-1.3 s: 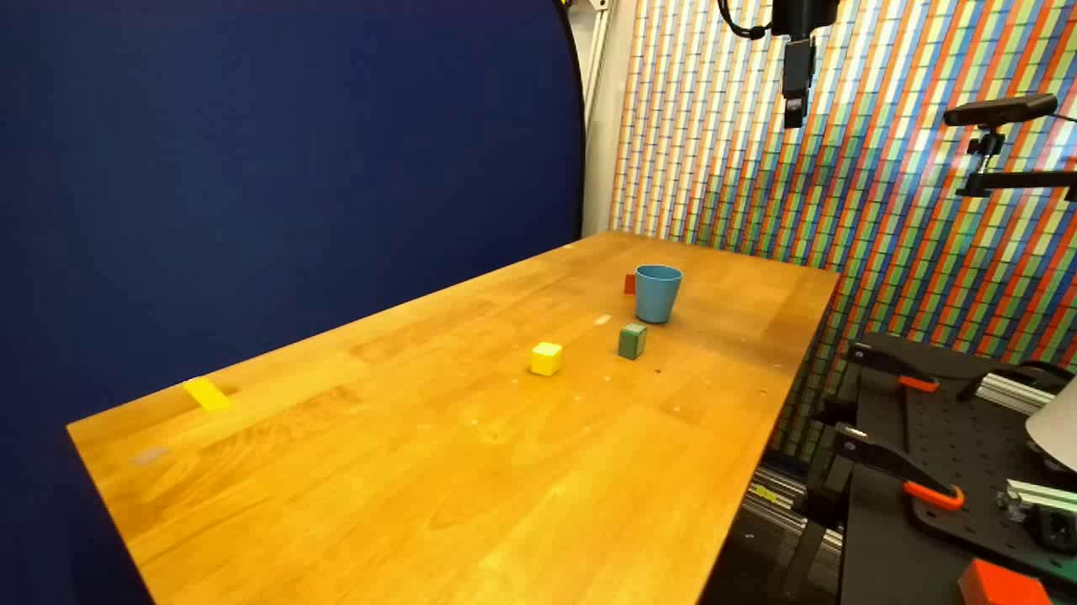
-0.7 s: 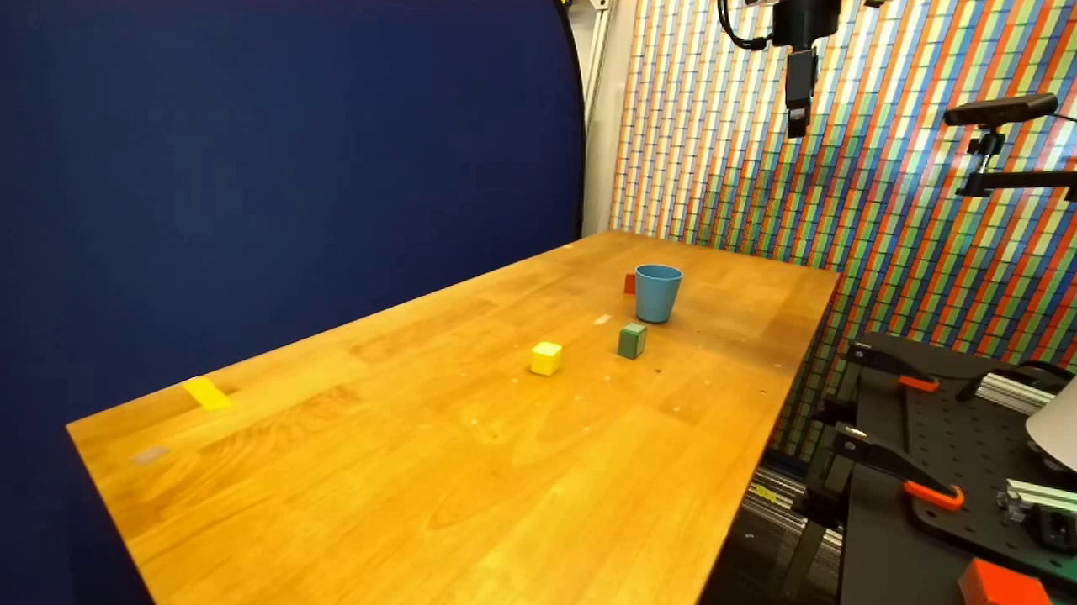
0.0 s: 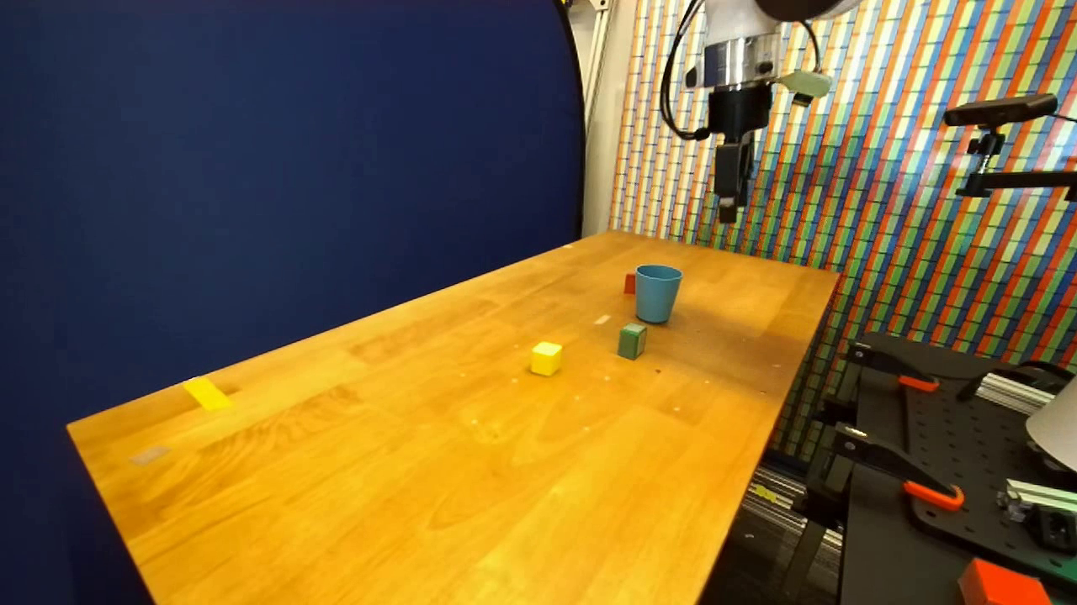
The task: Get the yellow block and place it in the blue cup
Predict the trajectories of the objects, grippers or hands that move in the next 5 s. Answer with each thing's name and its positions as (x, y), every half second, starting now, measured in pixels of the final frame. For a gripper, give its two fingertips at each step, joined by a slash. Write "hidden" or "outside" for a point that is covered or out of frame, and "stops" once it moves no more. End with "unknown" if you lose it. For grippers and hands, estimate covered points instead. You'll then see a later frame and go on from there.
yellow block: (545, 358) (545, 358) (545, 358) (545, 358) (545, 358) (545, 358) (545, 360) (546, 356) (573, 287) (610, 237) (644, 240)
gripper: (737, 207)/(728, 223) (670, 309)/(659, 331) (618, 337)/(609, 362) (594, 353)/(586, 383) (578, 359)/(574, 391) (563, 361)/(561, 395) (550, 365)/(549, 393) (544, 369)/(544, 384) (575, 288)/(572, 300) (627, 218)/(621, 228) (682, 226)/(673, 235)

